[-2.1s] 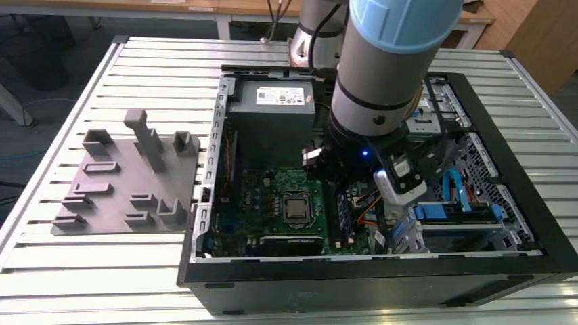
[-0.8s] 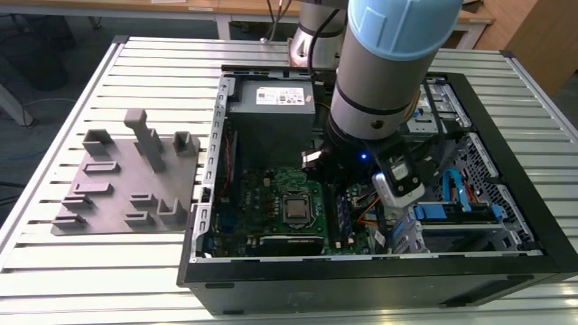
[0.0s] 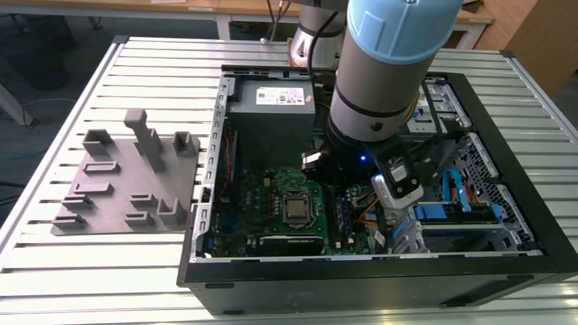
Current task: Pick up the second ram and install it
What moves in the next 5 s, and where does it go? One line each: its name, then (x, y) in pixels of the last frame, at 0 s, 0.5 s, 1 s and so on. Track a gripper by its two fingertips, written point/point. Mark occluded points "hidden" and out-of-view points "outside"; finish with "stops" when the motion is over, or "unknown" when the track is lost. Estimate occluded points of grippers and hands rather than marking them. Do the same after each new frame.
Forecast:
gripper: (338, 193)/(338, 193) (338, 194)/(337, 194) (336, 196)/(336, 196) (336, 198)/(335, 198) (335, 199)/(334, 199) (334, 201)/(333, 201) stops

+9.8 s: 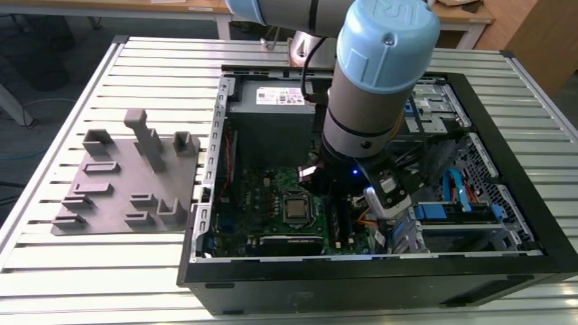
gripper: (333, 202)/(332, 202) (333, 202)/(333, 202) (333, 202)/(333, 202) (334, 203)/(333, 203) (335, 203)/(334, 203) (335, 204)/(334, 204) (335, 204)/(334, 204) (335, 204)/(334, 204) (339, 204)/(330, 204) (340, 201)/(331, 201) (342, 193)/(334, 194)

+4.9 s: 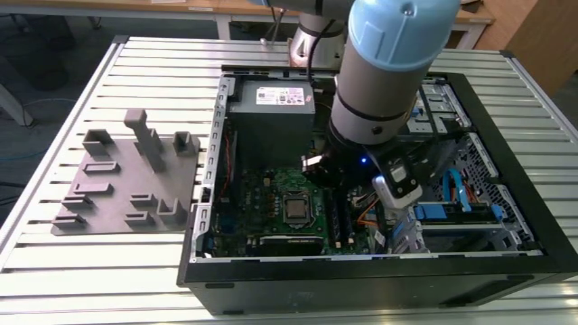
gripper: (342, 195)/(333, 195) (339, 189)/(339, 189) (339, 188)/(339, 188) (339, 188)/(339, 188) (339, 188)/(339, 188) (339, 186)/(339, 186) (336, 180)/(336, 180) stops

